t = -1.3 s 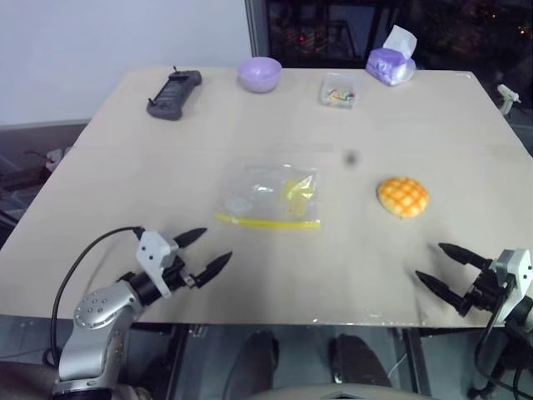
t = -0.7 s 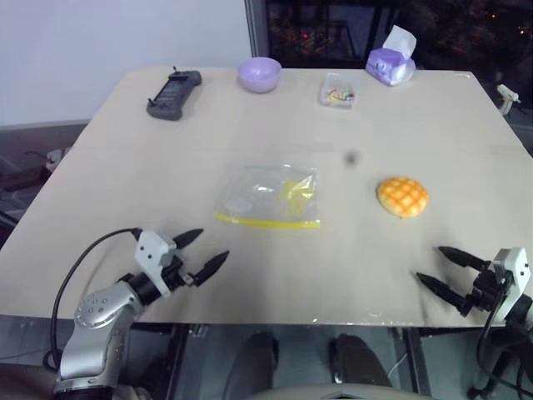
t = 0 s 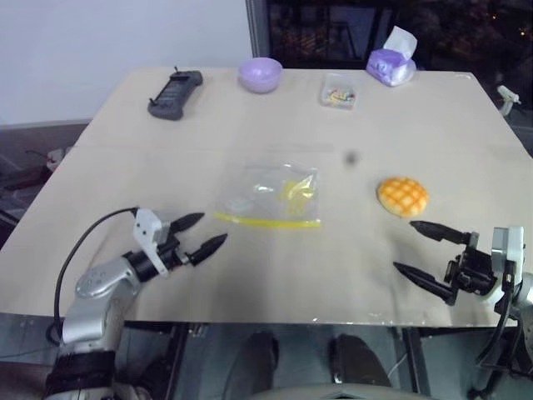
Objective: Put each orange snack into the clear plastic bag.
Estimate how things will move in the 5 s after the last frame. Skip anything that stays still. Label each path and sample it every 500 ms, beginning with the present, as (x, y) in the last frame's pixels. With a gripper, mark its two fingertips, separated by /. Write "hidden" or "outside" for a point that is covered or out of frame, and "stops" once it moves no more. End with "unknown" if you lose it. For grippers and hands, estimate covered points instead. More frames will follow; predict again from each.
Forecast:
clear plastic bag with yellow zipper: (270, 196) (280, 196) (289, 195) (294, 190) (308, 190) (313, 186) (310, 182) (307, 180) stops
left gripper: (205, 213)/(227, 233) (224, 206)/(238, 221) (244, 200)/(249, 208) (258, 184)/(256, 189) (272, 189)/(271, 193) (276, 191)/(275, 195) (280, 193)/(278, 197) (281, 193)/(280, 197) (283, 196)/(281, 201) (281, 195)/(279, 204) (270, 193)/(268, 203)
right gripper: (392, 262)/(409, 223) (387, 259)/(405, 220) (382, 255)/(401, 218) (374, 249)/(395, 214) (344, 233)/(353, 221) (334, 214)/(339, 210) (333, 205)/(339, 201) (341, 207)/(362, 182) (343, 202)/(357, 176) (343, 194)/(349, 178) (342, 189)/(345, 182)

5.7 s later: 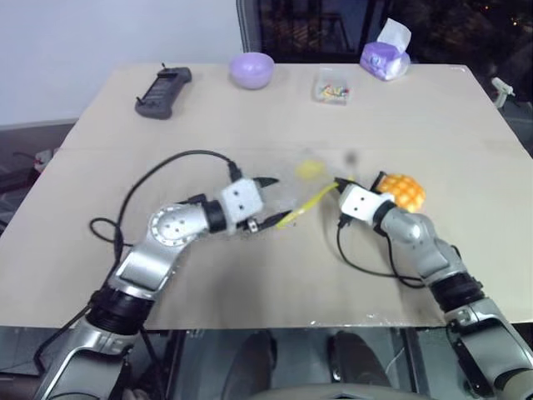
clear plastic bag with yellow zipper: (297, 178) (294, 167) (291, 161) (289, 161) (288, 161) (291, 163) (297, 158) (297, 160) (298, 162) (302, 160) (303, 157)
left gripper: (280, 180)/(293, 211) (293, 182)/(300, 212) (287, 174)/(294, 199) (283, 175)/(287, 188) (280, 175)/(281, 179) (280, 177)/(280, 183) (281, 170)/(282, 174) (287, 172)/(287, 176) (293, 173)/(292, 179) (295, 167)/(295, 174) (290, 164)/(290, 171)
right gripper: (335, 182)/(336, 177) (333, 169)/(334, 164) (330, 156)/(331, 151) (327, 157)/(329, 153) (325, 158)/(326, 154) (318, 179)/(330, 158) (309, 171)/(313, 166) (309, 177)/(318, 158) (309, 182)/(323, 150) (312, 185)/(323, 154) (337, 177)/(362, 145)

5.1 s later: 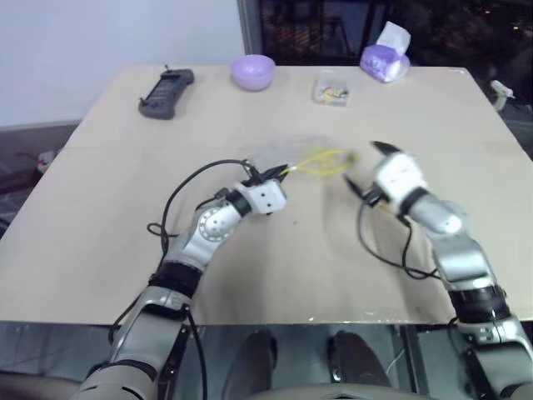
clear plastic bag with yellow zipper: (303, 156) (303, 155) (303, 154) (310, 160) (317, 165) (324, 170) (330, 174) (338, 177) (336, 175) stops
round orange bun: (399, 193) (395, 199) (387, 203) (370, 189) (352, 174) (338, 165) (339, 178) stops
left gripper: (288, 164)/(289, 171) (288, 164)/(289, 171) (288, 164)/(289, 171) (300, 173)/(300, 179) (312, 181)/(312, 187) (321, 184)/(320, 191) (318, 167)/(318, 173) (321, 167)/(321, 173) (318, 167)/(318, 174) stops
right gripper: (343, 175)/(371, 142) (382, 187)/(405, 177) (385, 198)/(396, 194) (369, 183)/(377, 183) (353, 168)/(359, 172) (340, 159)/(343, 163) (338, 175)/(337, 164) (348, 183)/(351, 176) (351, 183)/(356, 174) (356, 189)/(368, 179) (361, 195)/(381, 184)

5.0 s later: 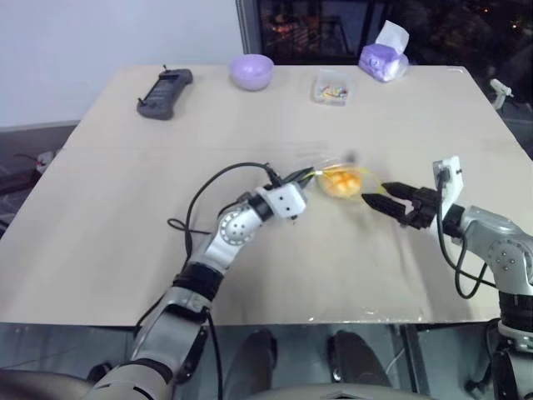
clear plastic bag with yellow zipper: (333, 177) (331, 176) (333, 174) (341, 157) (352, 127) (343, 147) (342, 148) (340, 149) (340, 149) (337, 150) (338, 140)
round orange bun: (340, 181) (338, 180) (340, 177) (348, 162) (359, 136) (340, 153) (340, 156) (337, 157) (336, 157) (333, 156) (334, 146)
left gripper: (314, 167)/(315, 173) (313, 166)/(314, 173) (312, 165)/(313, 172) (312, 140)/(314, 147) (314, 93)/(316, 101) (313, 126)/(314, 132) (316, 125)/(317, 132) (315, 126)/(316, 132) (315, 127)/(316, 132) (311, 128)/(311, 134) (309, 116)/(309, 123)
right gripper: (361, 195)/(381, 184) (378, 206)/(399, 182) (369, 193)/(377, 180) (385, 160)/(389, 155) (409, 103)/(419, 89) (360, 141)/(377, 114) (314, 148)/(324, 116) (314, 139)/(319, 123) (316, 132)/(317, 127) (323, 138)/(323, 132) (341, 133)/(342, 127)

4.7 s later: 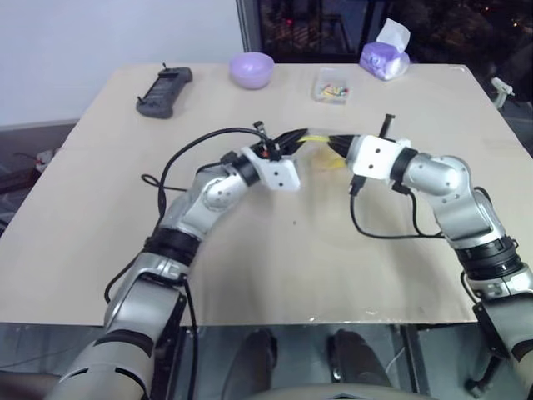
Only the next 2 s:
clear plastic bag with yellow zipper: (336, 150) (339, 133) (343, 117) (341, 129) (327, 175)
round orange bun: (331, 155) (336, 140) (340, 125) (344, 133) (338, 167)
left gripper: (308, 128)/(307, 135) (310, 108)/(309, 116) (312, 88)/(311, 96) (306, 107)/(306, 113) (268, 176)/(279, 202)
right gripper: (327, 142)/(328, 136) (350, 127)/(352, 122) (373, 113)/(375, 107) (386, 136)/(387, 131) (384, 219)/(390, 206)

